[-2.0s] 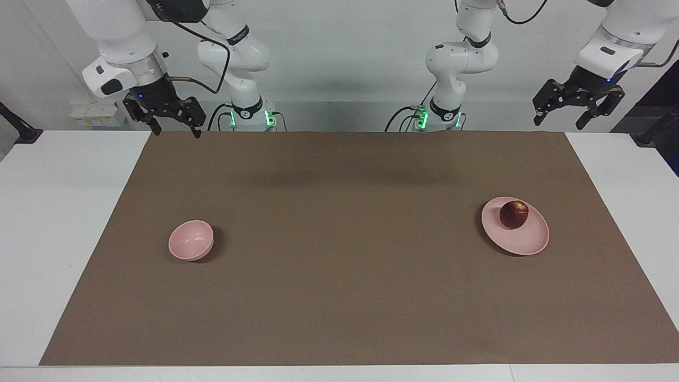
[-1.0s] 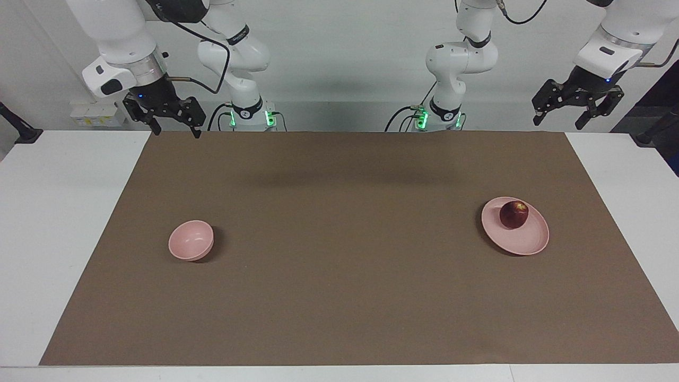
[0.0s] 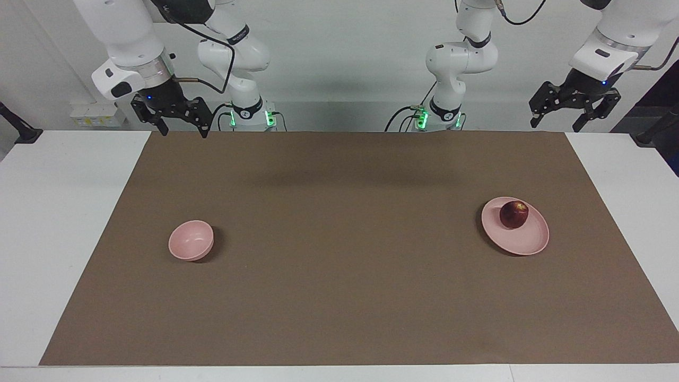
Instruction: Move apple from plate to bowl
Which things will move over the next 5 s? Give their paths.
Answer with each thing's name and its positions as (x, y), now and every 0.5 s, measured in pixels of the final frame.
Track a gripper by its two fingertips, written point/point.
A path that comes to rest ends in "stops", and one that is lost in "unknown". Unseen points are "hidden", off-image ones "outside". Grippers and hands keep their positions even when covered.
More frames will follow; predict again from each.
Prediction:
dark red apple: (513, 214) (513, 214) (513, 214) (513, 214) (513, 214) (513, 214) (513, 214) (500, 200) (444, 181) (415, 173) (389, 170)
robot's left gripper: (536, 125)/(575, 128) (530, 143)/(568, 147) (518, 172)/(553, 176) (509, 193)/(541, 197) (511, 213)/(541, 215) (504, 217)/(530, 219) (505, 216)/(527, 218) (489, 199)/(512, 203) (432, 178)/(452, 184) (389, 165)/(408, 174) (372, 164)/(391, 173)
robot's right gripper: (166, 132)/(203, 135) (191, 144)/(225, 148) (217, 144)/(245, 155) (232, 144)/(253, 159) (256, 147)/(272, 167) (281, 155)/(296, 176) (288, 155)/(299, 178) (289, 154)/(300, 178) (291, 156)/(301, 181) (306, 160)/(313, 185) (316, 162)/(321, 185)

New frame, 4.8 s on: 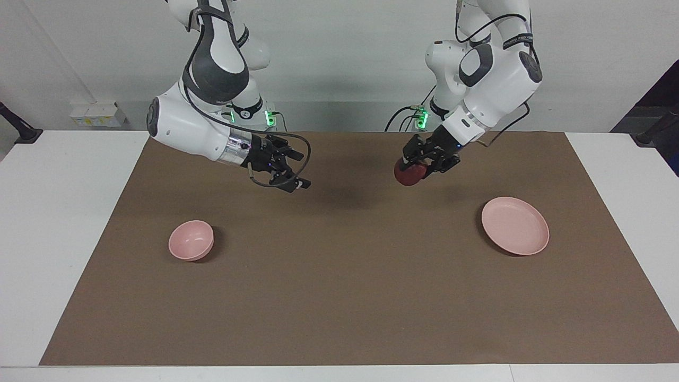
dark red apple: (410, 172) (368, 168) (354, 169) (353, 168) (353, 168) (353, 167) (339, 177) (310, 197) (278, 212) (234, 222) (194, 234)
robot's left gripper: (377, 164)/(396, 173) (358, 165)/(376, 174) (347, 165)/(366, 174) (343, 165)/(362, 174) (342, 166)/(361, 175) (337, 159)/(363, 172) (360, 160)/(387, 171) (418, 179)/(447, 186) (459, 187)/(492, 193) (506, 171)/(543, 175) (534, 129)/(573, 132)
robot's right gripper: (311, 162)/(317, 186) (328, 162)/(332, 186) (341, 160)/(345, 183) (348, 160)/(353, 182) (350, 161)/(354, 180) (349, 162)/(353, 181) (340, 170)/(345, 189) (299, 197)/(305, 214) (251, 216)/(261, 232) (201, 225)/(214, 240) (180, 231)/(193, 245)

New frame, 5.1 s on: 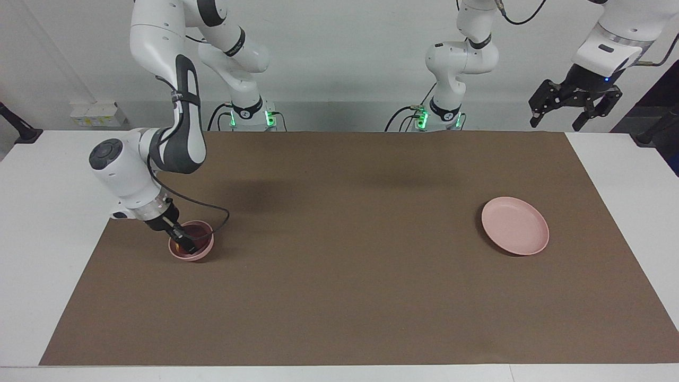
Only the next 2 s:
robot's right gripper: (179, 235)/(193, 249) (170, 235)/(189, 251) (146, 206)/(180, 212) (140, 165)/(178, 168) (146, 148)/(183, 151)

